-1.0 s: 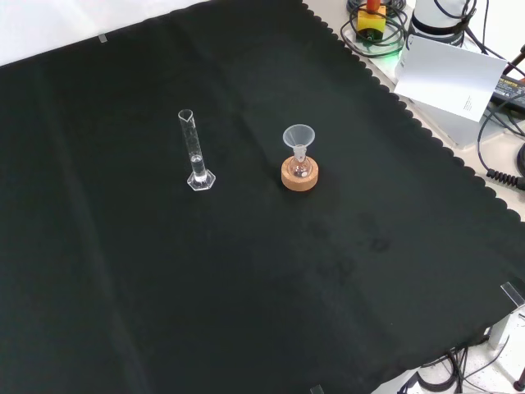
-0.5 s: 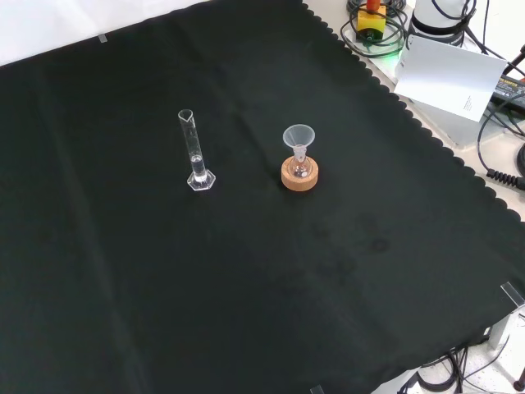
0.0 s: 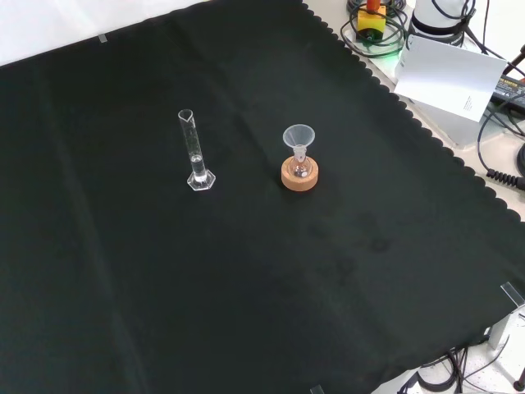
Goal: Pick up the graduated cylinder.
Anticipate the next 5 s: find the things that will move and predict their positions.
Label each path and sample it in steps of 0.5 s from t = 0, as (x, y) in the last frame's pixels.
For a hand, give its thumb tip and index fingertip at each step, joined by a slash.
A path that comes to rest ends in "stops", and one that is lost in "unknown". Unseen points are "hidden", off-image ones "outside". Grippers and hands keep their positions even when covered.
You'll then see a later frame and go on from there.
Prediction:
white five-fingered robot hand: outside outside outside (206, 43)/(156, 36) (195, 45)/(145, 35) (199, 87)/(151, 85) (202, 113)/(154, 112) (208, 126)/(159, 126) (211, 130)/(161, 129) (214, 136)/(165, 136) (214, 142)/(166, 143)

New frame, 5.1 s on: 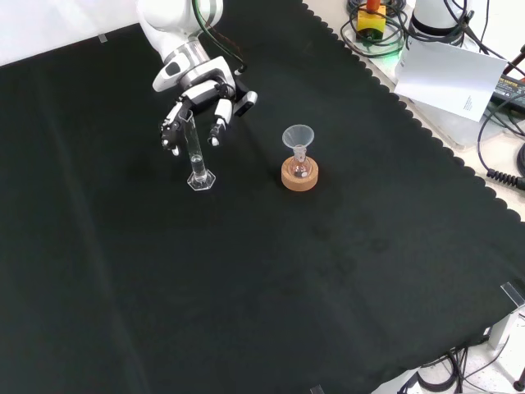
clear glass graduated cylinder: (194, 152) (194, 152) (194, 152) (194, 152) (194, 151) (194, 150) (196, 142) (198, 129) (201, 115) (213, 98) (229, 79)
white five-fingered robot hand: (214, 143)/(166, 144) (213, 145)/(167, 146) (212, 147)/(169, 149) (211, 149)/(171, 151) (208, 149)/(174, 151) (205, 150)/(178, 151) (205, 144)/(181, 144) (208, 133)/(184, 131) (211, 122)/(187, 119) (225, 106)/(200, 102) (241, 88)/(216, 83)

